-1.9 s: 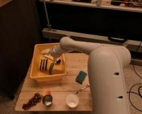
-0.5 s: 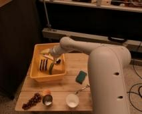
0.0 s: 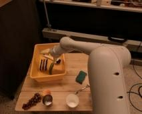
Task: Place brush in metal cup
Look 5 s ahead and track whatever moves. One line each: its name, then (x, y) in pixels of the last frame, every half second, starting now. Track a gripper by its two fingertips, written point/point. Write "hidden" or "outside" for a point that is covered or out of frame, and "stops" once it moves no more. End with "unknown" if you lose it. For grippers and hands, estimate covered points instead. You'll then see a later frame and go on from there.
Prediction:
robot's right gripper: (41, 54)/(52, 61) (40, 53)/(52, 59) (39, 51)/(51, 52) (39, 51)/(51, 50) (40, 53)/(52, 49) (41, 53)/(53, 49) (42, 51)/(53, 44) (42, 51)/(52, 44) (40, 55)/(48, 47) (43, 58)/(51, 50) (45, 61)/(52, 53)

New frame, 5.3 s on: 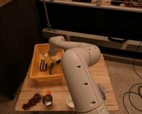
white dish brush with black bristles: (52, 59) (52, 59) (51, 59) (50, 58) (52, 53) (52, 49) (49, 53) (46, 64) (45, 70) (45, 71) (42, 76)
robot's right gripper: (45, 62)/(53, 54) (46, 63)/(53, 56) (48, 63)/(51, 60) (49, 60)/(50, 60) (51, 54)/(52, 54) (51, 49)/(52, 49) (48, 55)/(48, 55) (44, 66)/(45, 66) (44, 74)/(44, 74) (44, 74)/(44, 74) (41, 81)/(42, 81)

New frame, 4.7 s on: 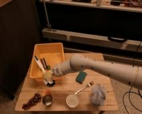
white dish brush with black bristles: (45, 72) (41, 79) (37, 87) (33, 94) (35, 94) (37, 94) (37, 94) (38, 94) (39, 94) (42, 95) (44, 95)
robot's right gripper: (44, 75)/(44, 75) (38, 87)/(39, 87) (32, 97)/(33, 96) (32, 98)/(32, 97) (35, 98)/(36, 97) (37, 97)/(38, 97) (38, 96)/(38, 96) (37, 98)/(39, 94) (36, 101)/(42, 91) stops

